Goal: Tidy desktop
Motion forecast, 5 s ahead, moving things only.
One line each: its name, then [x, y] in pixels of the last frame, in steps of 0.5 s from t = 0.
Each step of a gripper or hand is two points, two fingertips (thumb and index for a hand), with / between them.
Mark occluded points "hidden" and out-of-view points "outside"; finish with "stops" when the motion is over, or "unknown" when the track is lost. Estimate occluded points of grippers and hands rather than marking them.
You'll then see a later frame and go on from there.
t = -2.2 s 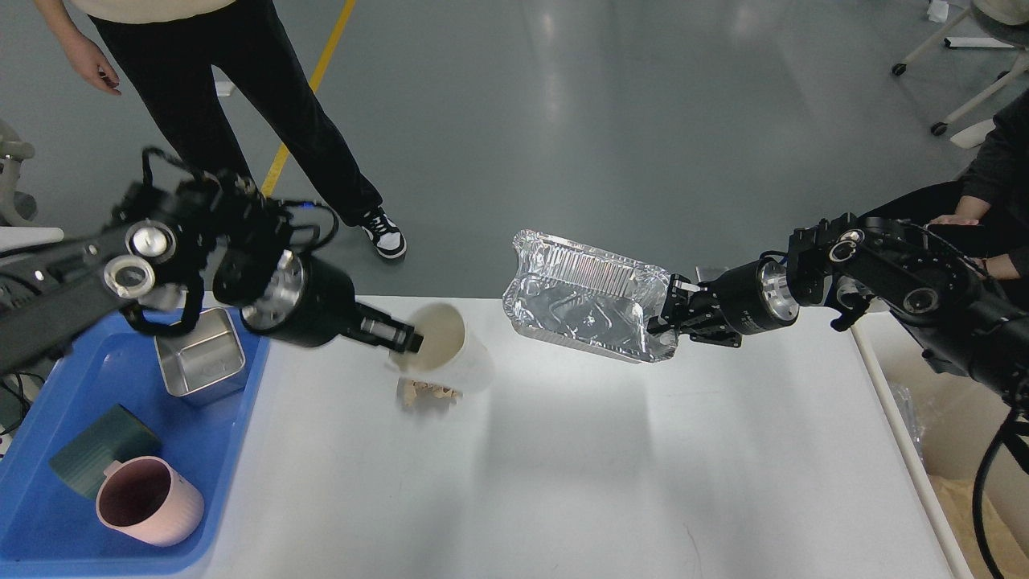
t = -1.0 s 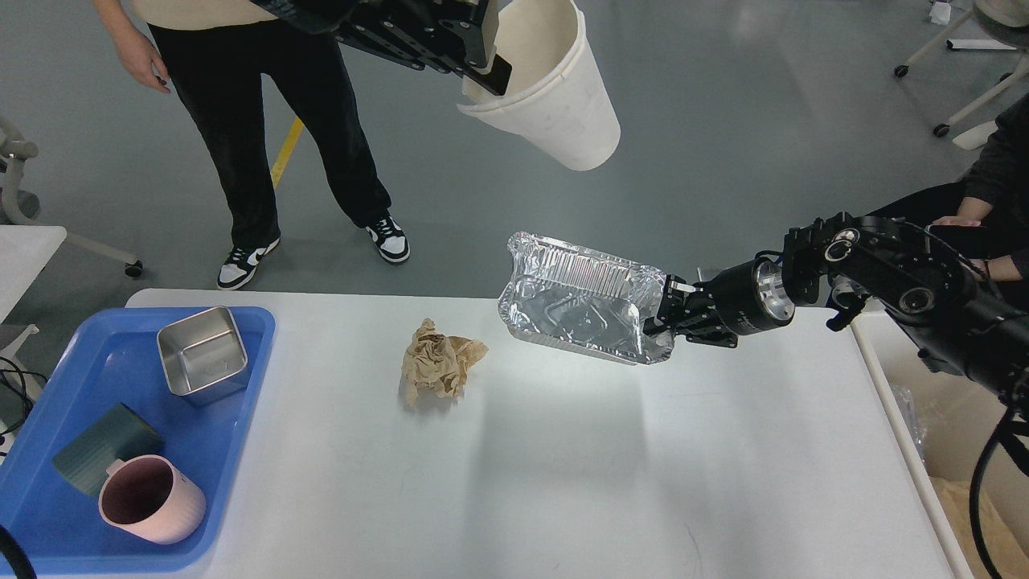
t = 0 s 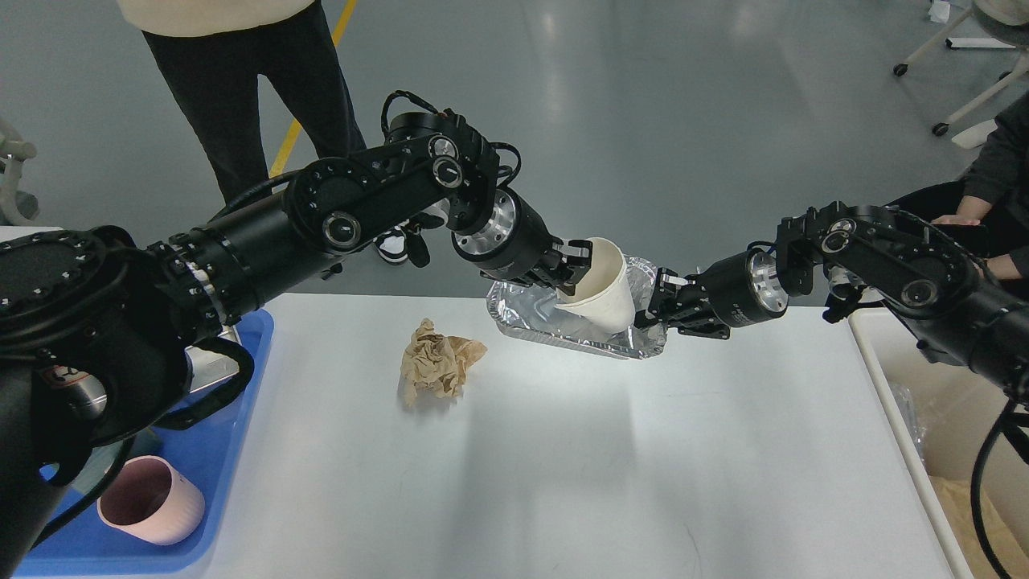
white paper cup: [600, 286] [603, 282] [633, 267] [632, 269] [630, 269] [629, 271] [627, 273] [629, 273] stops
robot's left gripper: [571, 281]/[568, 281] [608, 264]/[547, 274] [653, 188]/[583, 207] [699, 102]/[622, 138] [680, 63]/[597, 98] [366, 175]/[302, 199] [119, 219]/[85, 272] [146, 252]/[129, 315] [185, 245]/[150, 296] [349, 302]/[309, 337] [423, 324]/[381, 351]

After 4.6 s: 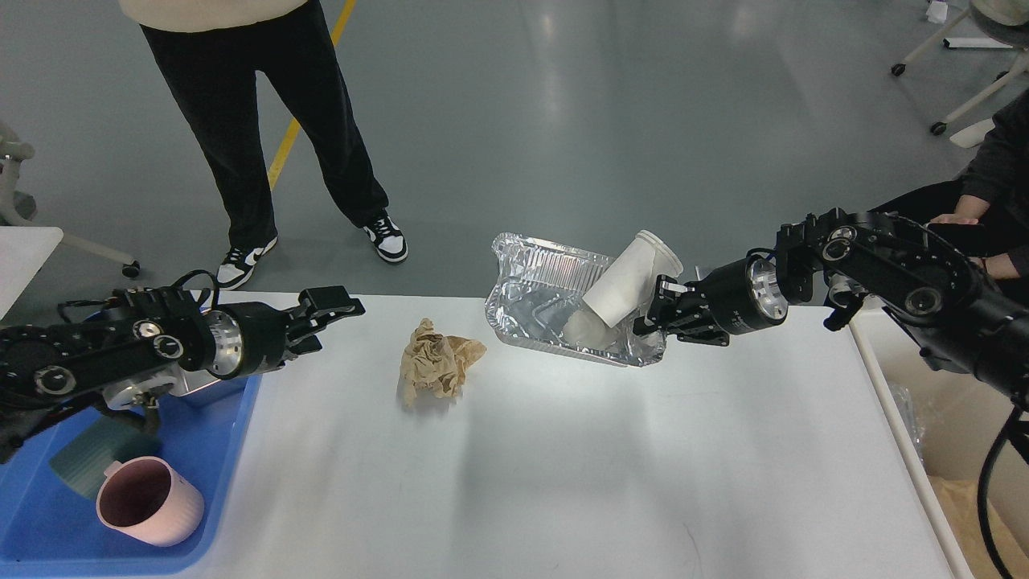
crumpled brown paper: [441, 363] [441, 363] [445, 360] [442, 358] [443, 356] [459, 344] [443, 317] [410, 164] [465, 139] [551, 197] [578, 241]
robot's left gripper: [363, 303]/[323, 336] [428, 331]/[385, 356] [446, 346]/[401, 365] [443, 361]/[404, 377] [431, 363]/[414, 369] [446, 364]/[444, 364] [437, 351]/[435, 351] [379, 178]/[377, 178] [395, 113]/[392, 113] [548, 180]/[545, 180] [549, 251]/[546, 251]

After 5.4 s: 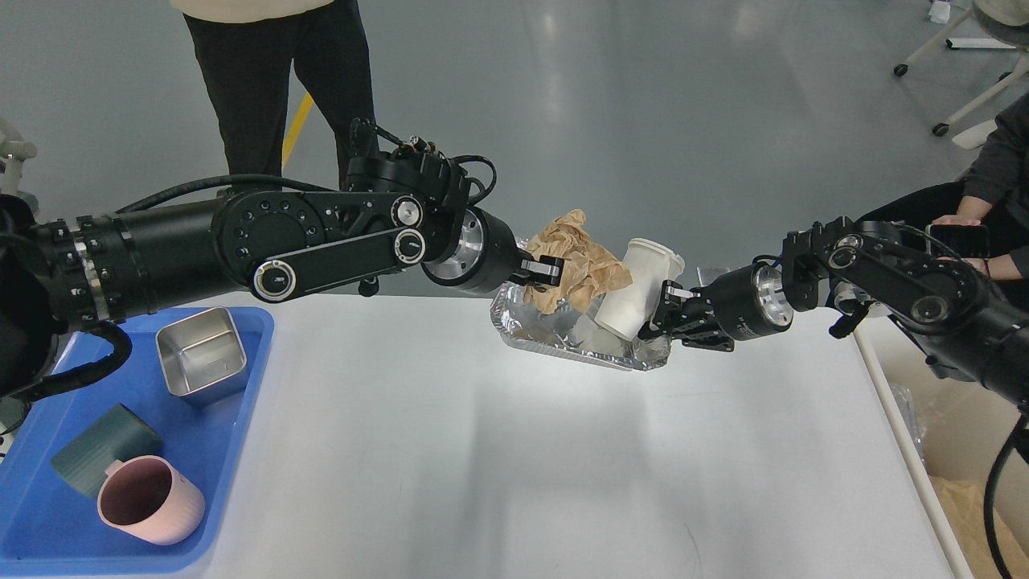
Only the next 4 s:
white paper cup: [638, 288] [638, 288] [638, 288] [645, 285] [759, 261] hidden hidden hidden [947, 478]
aluminium foil tray: [580, 306] [580, 306] [577, 306] [582, 304] [695, 254] [868, 296] [1023, 364] hidden hidden
crumpled brown paper: [574, 264] [569, 281] [564, 308] [571, 299] [688, 243] [861, 287] [1013, 359] hidden hidden
smartphone: [958, 241] [958, 241] [958, 241] [958, 241] [958, 241] [958, 241] [948, 252] [940, 247] [934, 239]
seated person's left hand: [949, 224]/[929, 228] [949, 224]/[929, 228] [949, 224]/[929, 228] [949, 224]/[929, 228] [949, 224]/[929, 228] [949, 224]/[929, 228] [938, 233]/[919, 245] [946, 236]/[921, 253] [958, 238]/[927, 257]
seated person's right hand: [958, 261]/[936, 262] [958, 261]/[936, 262] [958, 261]/[936, 262] [958, 261]/[936, 262] [958, 261]/[936, 262] [953, 261]/[934, 262] [953, 269]/[944, 273] [960, 326]/[956, 341] [967, 384]/[966, 411]
robot's left gripper: [545, 272]/[541, 271] [567, 291]/[504, 282] [591, 255]/[526, 253] [552, 111]/[506, 161] [309, 155]/[350, 214] [311, 162]/[358, 216] [288, 168]/[340, 217] [318, 181]/[367, 228] [327, 198]/[375, 245]
robot's right gripper: [635, 329]/[635, 329] [635, 330]/[635, 330] [634, 329]/[634, 329] [636, 327]/[636, 327] [713, 290]/[713, 290] [907, 332]/[907, 332] outside outside outside/[991, 383]

